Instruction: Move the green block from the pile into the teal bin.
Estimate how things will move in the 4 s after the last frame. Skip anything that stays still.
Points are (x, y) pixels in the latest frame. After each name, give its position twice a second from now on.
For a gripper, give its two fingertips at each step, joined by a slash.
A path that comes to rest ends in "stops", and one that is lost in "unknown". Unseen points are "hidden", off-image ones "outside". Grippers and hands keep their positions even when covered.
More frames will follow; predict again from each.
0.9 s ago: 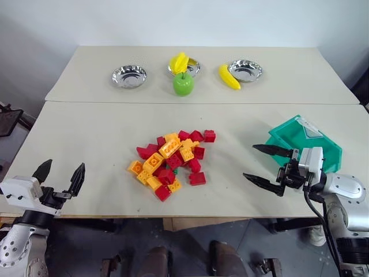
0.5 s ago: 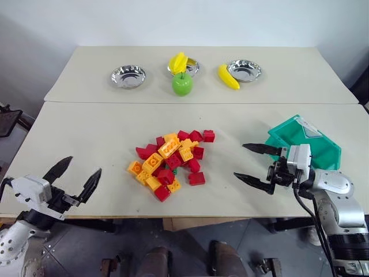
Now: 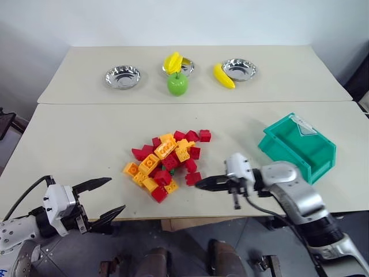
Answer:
green block: (168, 170) (165, 166) (164, 163) (167, 163) (167, 163) (166, 162) (166, 156) (229, 124) (291, 111)
long yellow block: (165, 148) (144, 145) (131, 144) (136, 143) stops
square yellow block: (167, 140) (162, 132) stops
small red block: (179, 136) (175, 130) (173, 126) stops
small red block: (157, 143) (150, 137) (146, 134) stops
left gripper: (112, 178)/(126, 205) (111, 177)/(127, 202) (112, 175)/(128, 199) (113, 170)/(129, 194) (114, 168)/(130, 192) (115, 167)/(130, 190) (118, 165)/(134, 190) (137, 155)/(151, 183) (150, 149)/(163, 178)
right gripper: (195, 184)/(195, 186) (180, 156)/(180, 158) (175, 140)/(175, 141) (193, 142)/(192, 147) (185, 145)/(180, 162) (175, 150)/(167, 171) (170, 148)/(161, 164) (235, 116)/(220, 130) (298, 103)/(278, 117)

